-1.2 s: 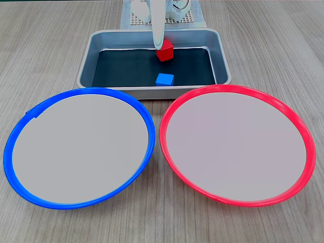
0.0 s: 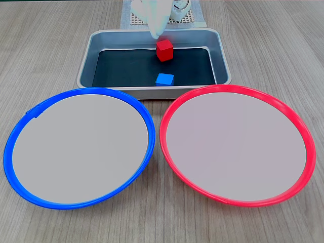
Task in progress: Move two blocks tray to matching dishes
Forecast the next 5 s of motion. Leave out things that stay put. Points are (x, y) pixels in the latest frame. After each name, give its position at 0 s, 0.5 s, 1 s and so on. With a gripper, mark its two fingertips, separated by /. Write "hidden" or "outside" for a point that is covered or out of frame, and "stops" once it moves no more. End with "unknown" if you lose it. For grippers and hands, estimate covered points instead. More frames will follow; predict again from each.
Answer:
red cube: (165, 51) (164, 51) (165, 49) (183, 62) (247, 159) (243, 159) stops
blue cube: (165, 82) (165, 82) (165, 82) (165, 82) (165, 82) (165, 82) (165, 82) (162, 76) (95, 103) (92, 154) (92, 154)
white robot gripper: (155, 38)/(157, 37) outside (148, 51)/(175, 47) (167, 54)/(196, 54) (208, 103)/(269, 111) (153, 48)/(160, 48) (146, 76)/(177, 78) (151, 79)/(173, 80) (82, 96)/(108, 113) (86, 97)/(113, 106) (151, 33)/(153, 33)

